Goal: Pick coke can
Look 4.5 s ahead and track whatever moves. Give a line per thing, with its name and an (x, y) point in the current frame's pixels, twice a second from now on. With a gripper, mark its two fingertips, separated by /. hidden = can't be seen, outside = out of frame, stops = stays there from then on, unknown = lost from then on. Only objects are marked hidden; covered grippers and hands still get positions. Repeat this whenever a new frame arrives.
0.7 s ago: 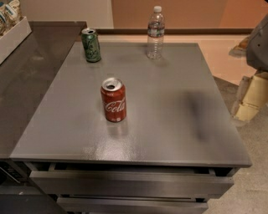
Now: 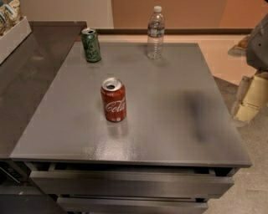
red Coca-Cola can: (114, 100) (114, 100) (114, 100) (114, 100) (114, 100) (114, 100) (113, 99) (111, 98) (106, 91) (101, 85)
robot gripper: (237, 124)/(229, 52) (210, 128)/(204, 60) (184, 132)/(179, 68) (160, 125)/(160, 69) (141, 121)/(142, 69) (126, 122)/(126, 71) (115, 117)/(116, 76) (107, 111)/(109, 81) (99, 102)/(102, 75) (95, 96)/(97, 68)

